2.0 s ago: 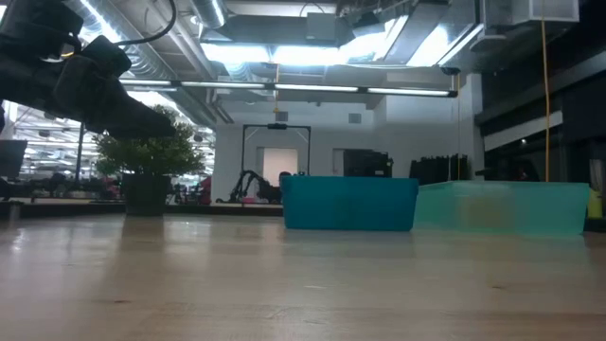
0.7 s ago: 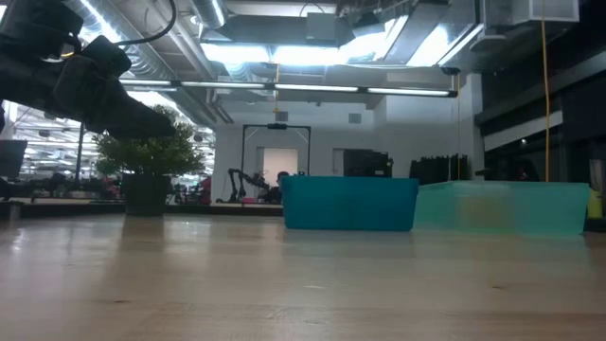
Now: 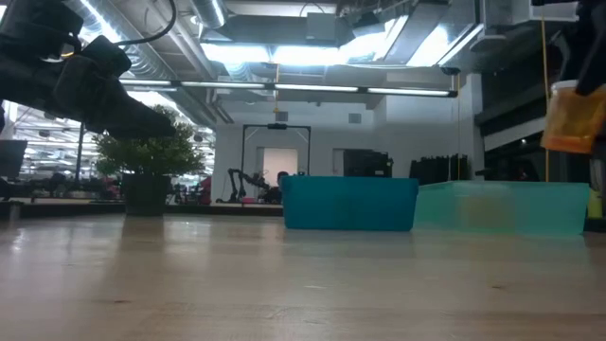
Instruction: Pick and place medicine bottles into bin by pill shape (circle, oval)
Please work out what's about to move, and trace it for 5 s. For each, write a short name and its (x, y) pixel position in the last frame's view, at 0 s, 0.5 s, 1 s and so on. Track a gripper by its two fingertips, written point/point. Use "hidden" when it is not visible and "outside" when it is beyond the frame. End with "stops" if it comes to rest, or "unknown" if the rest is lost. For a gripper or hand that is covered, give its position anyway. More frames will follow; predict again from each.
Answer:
orange medicine bottle: (573, 117) (531, 128) (519, 170) (513, 200) (515, 207) stops
robot's right gripper: (599, 95)/(575, 105) (531, 113)/(534, 114) (501, 158)/(511, 158) (503, 192)/(513, 192) (498, 192)/(513, 191) (462, 128)/(475, 140) (439, 59)/(432, 88) (461, 66)/(440, 91) (494, 71)/(465, 93) (511, 47)/(477, 70) (507, 51)/(476, 74)

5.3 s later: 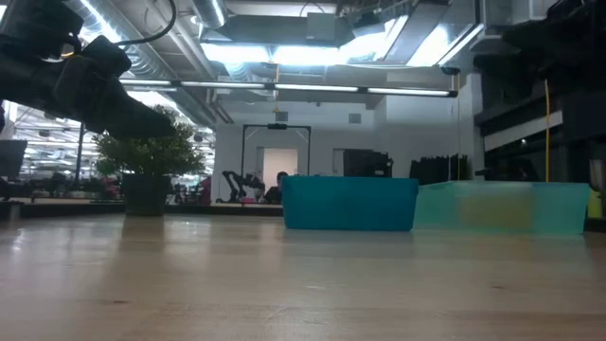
robot's right gripper: (508, 38)/(478, 63) (510, 35)/(481, 62) (519, 57)/(485, 78) (528, 61)/(489, 81) stops

